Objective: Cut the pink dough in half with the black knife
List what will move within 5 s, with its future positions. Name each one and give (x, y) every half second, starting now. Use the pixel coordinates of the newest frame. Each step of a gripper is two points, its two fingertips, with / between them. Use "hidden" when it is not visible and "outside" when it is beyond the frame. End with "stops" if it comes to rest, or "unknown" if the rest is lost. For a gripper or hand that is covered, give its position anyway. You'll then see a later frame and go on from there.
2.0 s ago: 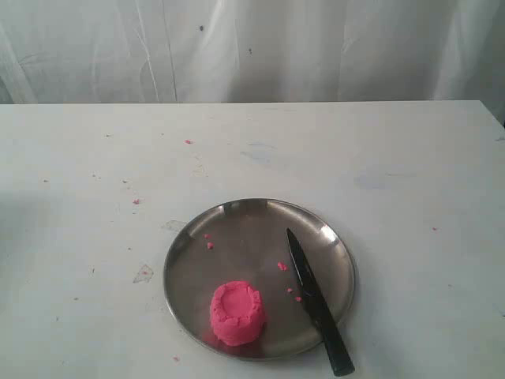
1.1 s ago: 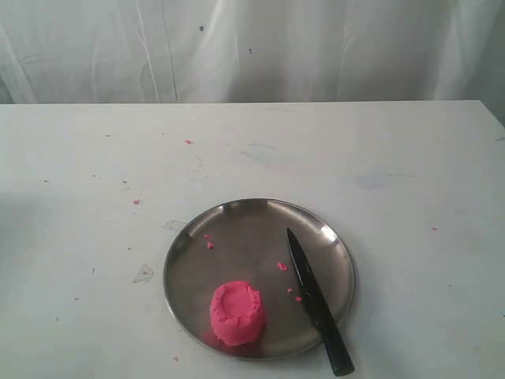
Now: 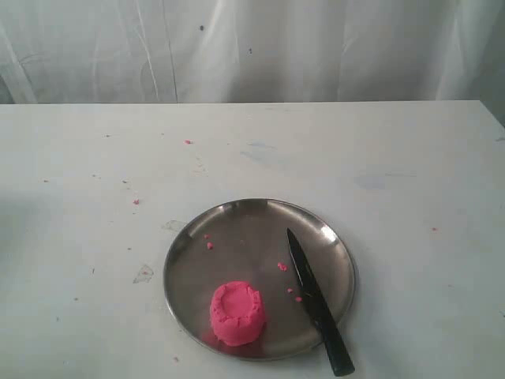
black knife: (318, 304) (318, 304) (318, 304) (318, 304) (317, 304) (316, 304) (317, 293) (320, 274) (323, 255) (309, 268) (305, 282)
robot's right gripper: outside outside (365, 269)/(370, 267) (320, 291)/(341, 289) (304, 299)/(328, 298) (298, 312)/(321, 311) (303, 311)/(312, 311) (313, 269)/(323, 267) (326, 271)/(335, 263) (317, 287)/(325, 274) (315, 305)/(322, 291)

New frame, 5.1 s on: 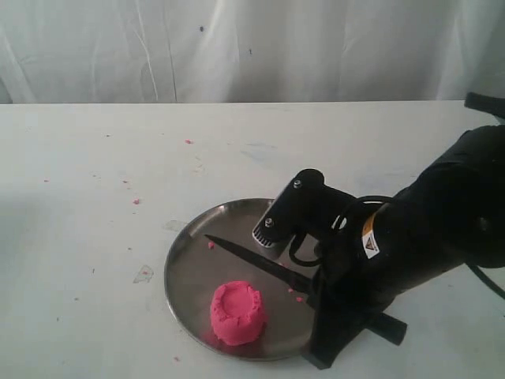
black knife: (305, 285) (302, 310) (300, 334) (301, 356) (305, 360) (310, 343) (312, 323) (313, 296) (312, 278) (312, 283) (307, 285)
pink dough: (238, 313) (238, 313) (238, 313) (238, 313) (239, 310) (243, 303) (250, 289) (258, 274) stops
robot's right gripper: (315, 306)/(323, 291) (318, 312)/(325, 298) (314, 364)/(319, 346) outside/(323, 375) outside/(318, 369) (322, 366)/(327, 349) (330, 341)/(335, 326) (330, 309)/(336, 295) (320, 293)/(328, 280) (325, 298)/(334, 287) (316, 304)/(326, 293)

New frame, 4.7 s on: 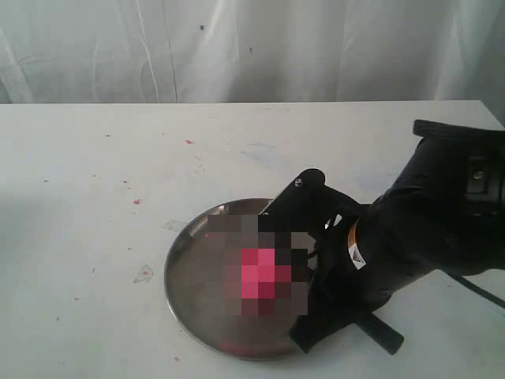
black knife: (312, 285) (304, 285) (304, 285) (301, 260) (309, 269) (299, 265) (283, 254) (274, 246) (277, 238) (285, 242) (293, 255)
robot's left gripper: outside outside outside outside (9, 279)/(11, 279) (132, 216)/(134, 215) (202, 186)/(204, 185) (226, 189)/(228, 188) (230, 201)/(232, 201) (229, 179)/(231, 179) (227, 188)/(229, 188)
robot's right gripper: (321, 303)/(331, 292) (311, 305)/(321, 294) (310, 305)/(321, 294) (308, 286)/(318, 275) (318, 290)/(327, 278) (308, 295)/(316, 283) (301, 289)/(309, 277) (274, 263)/(283, 252) (278, 248)/(287, 237) (287, 242)/(298, 233) (294, 271)/(305, 263)

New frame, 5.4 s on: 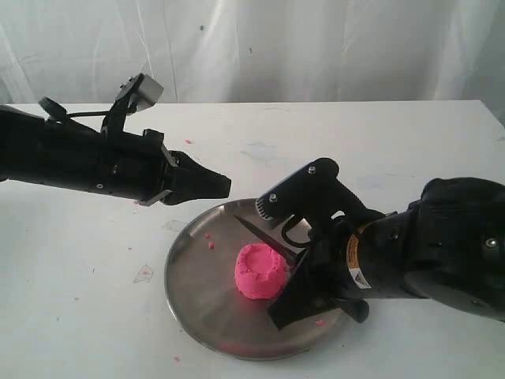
black knife: (300, 265) (299, 277) (291, 283) (293, 273) (294, 275) (294, 276) (294, 276) (293, 277) (293, 277) (294, 283) (294, 288)
robot's left gripper: (227, 191)/(229, 191) (233, 203)/(234, 203) (248, 210)/(250, 210) (245, 209)/(247, 209) (244, 220)/(246, 220) (249, 208)/(251, 208) (245, 224)/(247, 224) (245, 222)/(247, 222) (248, 229)/(250, 229) (251, 230)/(253, 230) (252, 229)/(254, 229)
robot's right gripper: (296, 275)/(307, 267) (295, 288)/(306, 280) (287, 294)/(298, 286) (292, 282)/(303, 275) (291, 287)/(301, 279) (290, 287)/(300, 280) (290, 288)/(300, 280) (289, 287)/(300, 280) (289, 287)/(299, 280) (291, 293)/(301, 286) (291, 302)/(301, 294)

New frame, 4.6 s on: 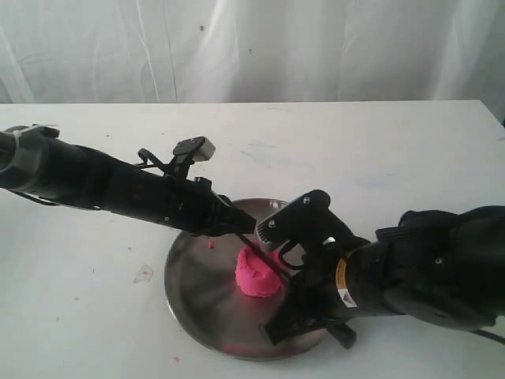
robot's left gripper: (252, 228)/(254, 228) (251, 230)/(253, 230) (246, 235)/(248, 235) (245, 237)/(247, 237) (246, 237)/(247, 237) (244, 239)/(245, 239) (230, 220)/(232, 220) (234, 236)/(236, 236) (231, 232)/(233, 232) (233, 232)/(235, 232) (231, 241)/(233, 241)

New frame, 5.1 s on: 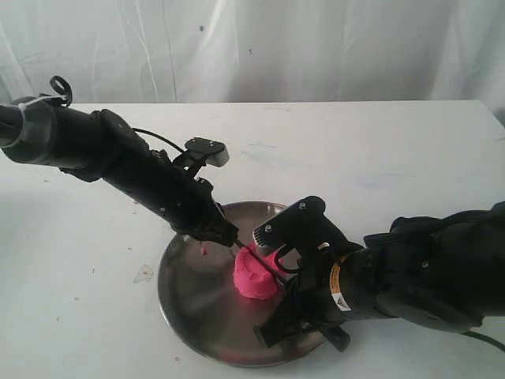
black knife: (288, 290) (289, 291) (289, 292) (290, 293) (290, 295) (290, 296) (290, 298) stops
robot's left gripper: (231, 238)/(233, 239) (231, 236)/(233, 237) (240, 235)/(242, 236) (242, 237)/(244, 238) (244, 240)/(246, 240) (244, 240)/(246, 240) (245, 243)/(247, 244) (245, 243)/(247, 244) (246, 249)/(247, 250) (244, 238)/(246, 238) (244, 225)/(246, 226)
robot's right gripper: (285, 303)/(295, 295) (285, 303)/(295, 295) (285, 306)/(295, 299) (285, 305)/(295, 298) (286, 306)/(296, 299) (287, 310)/(297, 303) (287, 312)/(297, 305) stops

